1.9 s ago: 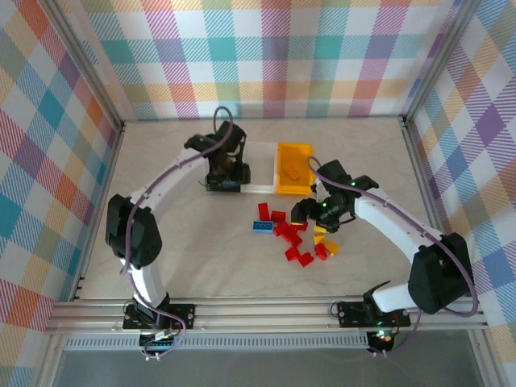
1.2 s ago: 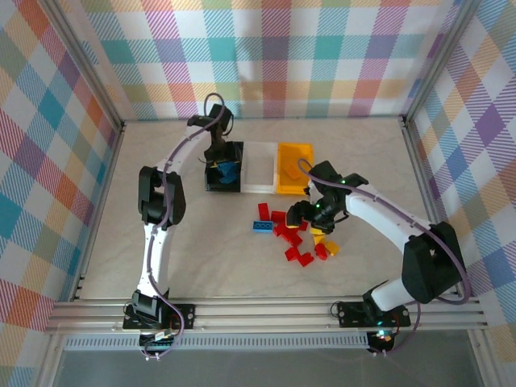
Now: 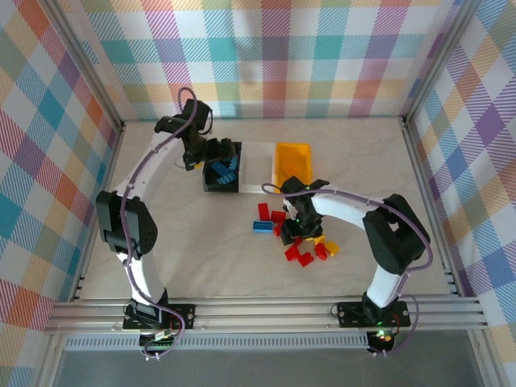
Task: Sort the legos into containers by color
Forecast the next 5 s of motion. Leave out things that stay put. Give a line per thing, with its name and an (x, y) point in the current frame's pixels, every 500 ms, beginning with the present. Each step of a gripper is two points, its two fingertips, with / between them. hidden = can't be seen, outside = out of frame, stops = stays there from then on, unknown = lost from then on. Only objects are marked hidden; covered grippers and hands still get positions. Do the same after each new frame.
small red lego brick: (295, 239) (298, 241) (276, 206) (257, 176) (253, 176) stops
red lego brick: (321, 252) (321, 252) (321, 252) (321, 252) (321, 252) (321, 252) (321, 252) (321, 252) (320, 253) (315, 238) (306, 238)
robot's left gripper: (202, 165)/(229, 157) (198, 177)/(226, 168) (198, 187)/(226, 180) (192, 200)/(221, 193) (188, 207)/(218, 200) (205, 215)/(234, 210) (216, 221)/(244, 219) stops
robot's right gripper: (288, 244)/(304, 240) (289, 242)/(300, 238) (285, 222)/(295, 219) (247, 170)/(257, 168) (249, 168)/(263, 166) (276, 191)/(295, 188) (309, 248)/(327, 246) (310, 253)/(324, 251) (313, 251)/(323, 250) (311, 234)/(319, 233) (299, 217)/(312, 216)

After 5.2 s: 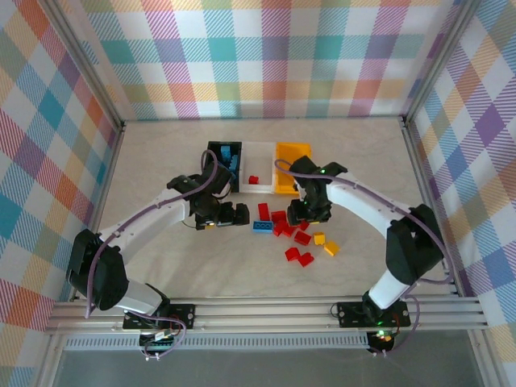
red lego brick: (302, 238) (304, 239) (306, 241) (307, 240) (294, 215) (258, 168) (257, 161) stops
robot's left gripper: (215, 225)/(244, 222) (214, 226)/(243, 223) (214, 227)/(243, 224) (215, 228)/(244, 223) (216, 227)/(244, 222) (205, 230)/(234, 223) (217, 230)/(245, 230) (242, 224)/(268, 226) (251, 222)/(276, 224) (250, 222)/(274, 224) (245, 222)/(269, 224)
robot's right gripper: (295, 224)/(311, 222) (295, 237)/(310, 233) (293, 239)/(306, 236) (299, 240)/(308, 238) (289, 207)/(298, 205) (250, 165)/(259, 163) (252, 165)/(266, 163) (288, 177)/(303, 177) (290, 191)/(305, 192) (291, 195)/(307, 196) (291, 197)/(306, 198)

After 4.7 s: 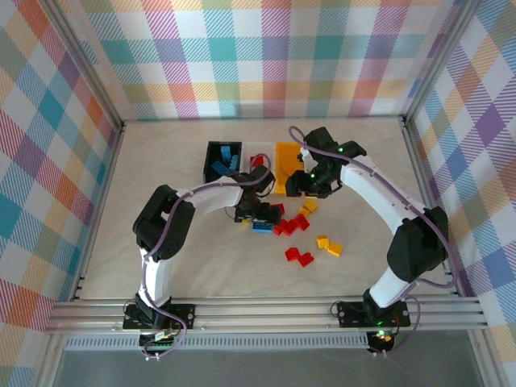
blue lego brick: (262, 227) (253, 228) (248, 229) (244, 223) (236, 201) (227, 175) (224, 172) stops
robot's left gripper: (249, 222)/(274, 224) (242, 223)/(265, 226) (238, 226)/(259, 229) (238, 223)/(255, 225) (216, 176)/(232, 174) (214, 167)/(235, 164) (209, 169)/(235, 166) (202, 194)/(230, 190) (202, 196)/(230, 192) (202, 202)/(230, 197) (201, 202)/(229, 197)
robot's right gripper: (290, 195)/(306, 196) (290, 199)/(306, 200) (289, 197)/(304, 199) (289, 198)/(304, 199) (286, 193)/(301, 195) (285, 195)/(300, 197) (283, 223)/(301, 222) (292, 223)/(310, 223) (291, 217)/(307, 218) (297, 223)/(311, 223) (300, 221)/(312, 222)

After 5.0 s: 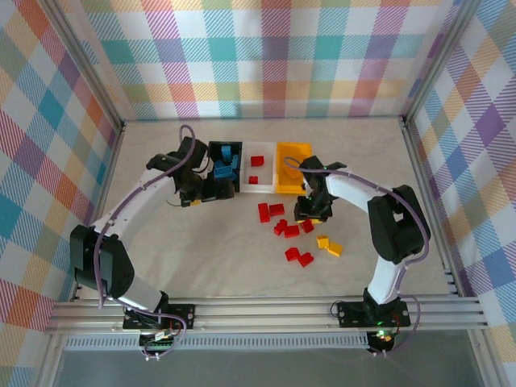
red lego brick: (307, 226) (307, 225) (306, 225) (294, 195) (272, 167) (257, 166) stops
robot's left gripper: (201, 202)/(229, 197) (201, 205)/(228, 199) (200, 209)/(227, 202) (200, 211)/(228, 203) (200, 211)/(227, 203) (197, 218)/(224, 209) (196, 220)/(223, 211) (197, 219)/(224, 211) (201, 222)/(228, 215) (199, 226)/(225, 218) (197, 229)/(224, 220)
robot's right gripper: (300, 221)/(312, 222) (300, 221)/(314, 221) (301, 222)/(311, 222) (297, 201)/(306, 201) (263, 158)/(272, 158) (252, 162)/(260, 163) (249, 163)/(259, 164) (250, 164)/(262, 165) (270, 182)/(285, 182) (269, 221)/(285, 220) (258, 214)/(273, 212)

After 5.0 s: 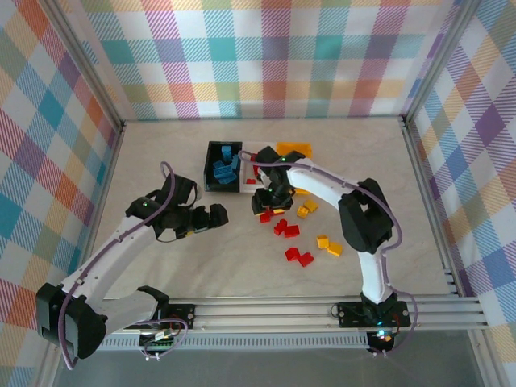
long red lego brick: (264, 212) (264, 212) (264, 212) (264, 212) (265, 212) (256, 179) (260, 174) stops
red lego brick: (277, 210) hidden hidden (284, 198) stops
red lego brick: (281, 227) (281, 227) (281, 227) (281, 227) (281, 227) (281, 227) (281, 227) (281, 227) (279, 226) (275, 222) (271, 219)
robot's left gripper: (197, 229)/(224, 220) (195, 229)/(222, 220) (193, 233)/(219, 224) (189, 234)/(216, 225) (187, 236)/(214, 226) (187, 236)/(214, 225) (186, 238)/(214, 228) (200, 232)/(227, 224) stops
robot's right gripper: (258, 214)/(274, 212) (255, 213)/(270, 211) (258, 222)/(273, 220) (254, 215)/(269, 213) (259, 214)/(268, 212) (246, 175)/(255, 174) (252, 165)/(266, 165) (276, 203)/(294, 201) (280, 231)/(298, 229) (283, 233)/(301, 231) (285, 233)/(303, 231)

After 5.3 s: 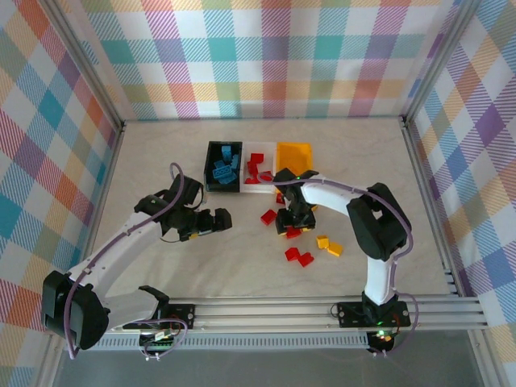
red lego brick: (293, 232) (287, 218) (282, 204) (277, 191) (272, 185) (267, 179) (265, 176) (265, 176) hidden hidden (265, 176)
robot's left gripper: (201, 233)/(227, 226) (200, 233)/(227, 225) (200, 233)/(227, 225) (201, 233)/(228, 225) (197, 236)/(225, 229) (212, 229)/(239, 228) (227, 228)/(254, 234) (237, 226)/(262, 235) (251, 217)/(274, 227) (251, 217)/(271, 227) (256, 214)/(276, 224)
robot's right gripper: (284, 233)/(301, 230) (284, 231)/(300, 228) (287, 232)/(299, 230) (260, 178)/(273, 176) (251, 170)/(265, 168) (255, 158)/(272, 157) (274, 172)/(292, 174) (285, 189)/(303, 192) (291, 194)/(310, 198) stops

